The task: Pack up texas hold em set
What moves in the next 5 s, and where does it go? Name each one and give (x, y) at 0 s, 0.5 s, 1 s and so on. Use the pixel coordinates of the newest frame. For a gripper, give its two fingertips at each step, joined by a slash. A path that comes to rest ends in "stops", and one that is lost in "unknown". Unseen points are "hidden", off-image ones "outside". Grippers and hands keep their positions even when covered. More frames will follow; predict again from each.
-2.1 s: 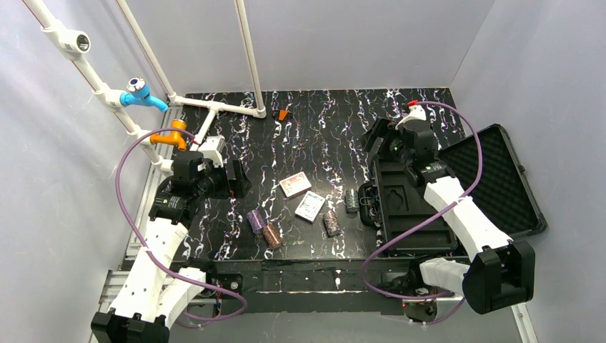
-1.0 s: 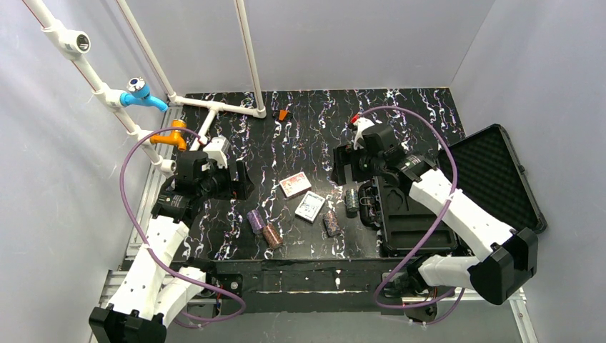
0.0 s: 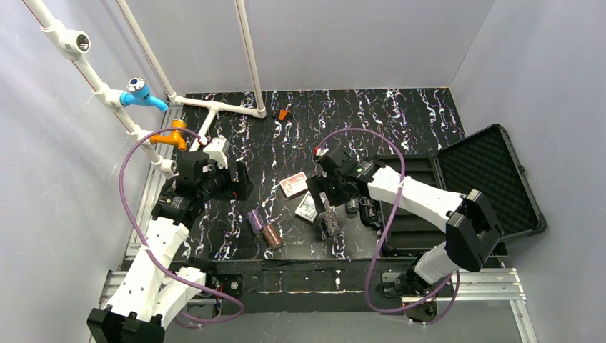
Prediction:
black-and-orange poker chip stack: (331, 224) (331, 224) (331, 224) (332, 223) (332, 223) hidden hidden hidden hidden (399, 171) (395, 176)
robot's right gripper: (317, 209)/(342, 200) (324, 220)/(342, 213) (325, 226)/(339, 220) (328, 228)/(341, 222) (328, 227)/(340, 222) (323, 218)/(335, 214) (325, 204)/(338, 203) (345, 174)/(359, 178) (389, 155)/(399, 165) (400, 164)/(405, 176) (395, 173)/(399, 185)

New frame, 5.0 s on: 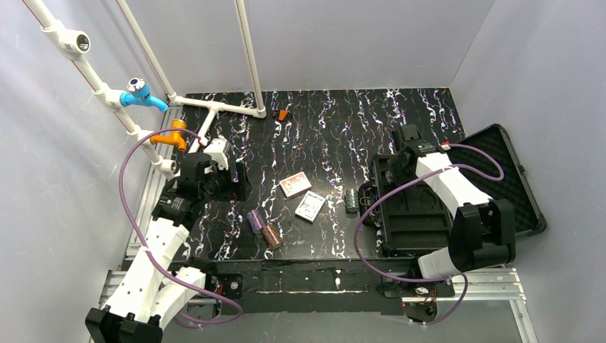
robot's right gripper: (395, 169)/(399, 182) (394, 170)/(397, 183) (394, 170)/(397, 182) (394, 169)/(397, 182) (393, 164)/(396, 176) (393, 155)/(395, 171) (391, 153)/(394, 174) (391, 151)/(394, 174) (397, 147)/(405, 170) (413, 161)/(417, 166) (408, 172)/(409, 173)

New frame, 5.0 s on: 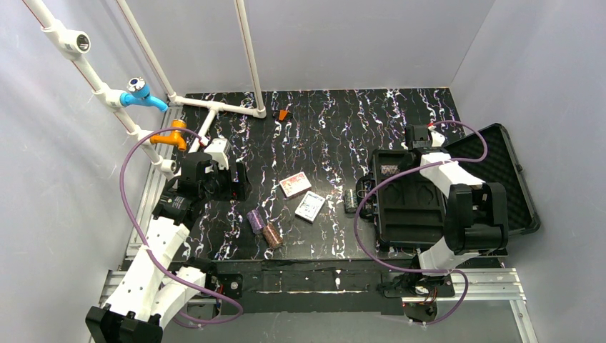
black-and-orange poker chip stack: (391, 170) (379, 168) (375, 168) (374, 169) hidden hidden hidden hidden hidden hidden hidden
dark green poker chip stack: (350, 201) (339, 200) (332, 200) (330, 200) (330, 200) (330, 200) (330, 200) (331, 200) (333, 199) (334, 199) hidden
black foam-lined case: (446, 190) (434, 183) stops
robot's right gripper: (406, 172)/(408, 173) (391, 167)/(394, 169) (380, 156)/(403, 167) (363, 153)/(388, 161) (330, 173)/(355, 175) (322, 195)/(343, 195) (324, 198)/(342, 199) (326, 201)/(339, 201) (326, 201)/(339, 201) (329, 196)/(342, 197) (331, 184)/(344, 186)

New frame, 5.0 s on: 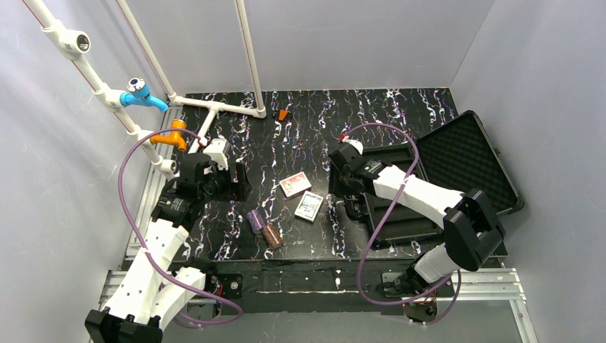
robot's right gripper: (331, 189)/(344, 190) (326, 162)/(339, 165) (338, 136)/(351, 142) (370, 135)/(379, 145) (375, 140)/(383, 150) (372, 149)/(379, 159) (373, 148)/(379, 159) (371, 148)/(376, 159) (370, 148)/(375, 159) (367, 140)/(374, 160) (368, 143)/(377, 164)

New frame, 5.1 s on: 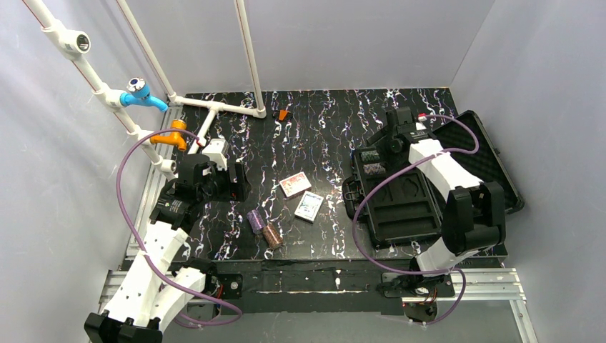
robot's left gripper: (228, 184)/(251, 187) (228, 184)/(251, 187) (228, 185)/(251, 187) (228, 185)/(251, 187) (229, 185)/(252, 188) (224, 180)/(251, 180) (236, 168)/(261, 165) (270, 155)/(293, 157) (281, 154)/(303, 159) (292, 143)/(312, 150) (297, 152)/(315, 161)
robot's right gripper: (371, 144)/(383, 162) (388, 142)/(393, 145) (386, 153)/(389, 153) (381, 155)/(383, 156) (374, 156)/(376, 156) (373, 153)/(380, 155) (375, 149)/(384, 151) (373, 152)/(381, 154) (369, 155)/(378, 156) (365, 157)/(374, 158) (353, 161)/(361, 161)

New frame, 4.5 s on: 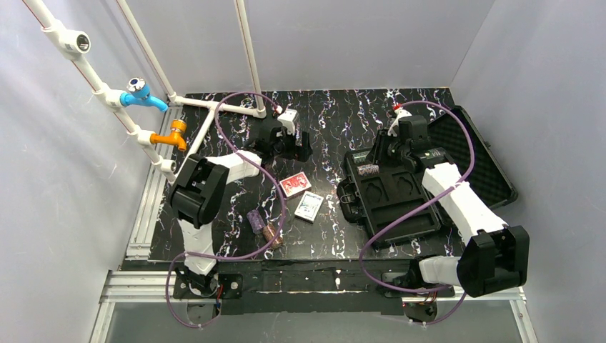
robot's left gripper: (292, 145)/(312, 152) (296, 148)/(315, 157) (301, 150)/(318, 158) (284, 114)/(305, 125) (232, 119)/(262, 123) (215, 128)/(246, 130) (216, 127)/(247, 130) (220, 127)/(251, 132) stops
robot's right gripper: (366, 156)/(375, 157) (353, 161)/(362, 161) (336, 171)/(347, 170) (325, 179)/(350, 178) (306, 185)/(333, 188) (303, 187)/(328, 195) (301, 198)/(326, 205) (302, 201)/(322, 206) (302, 204)/(322, 200) (307, 212)/(331, 202) (301, 217)/(324, 206)

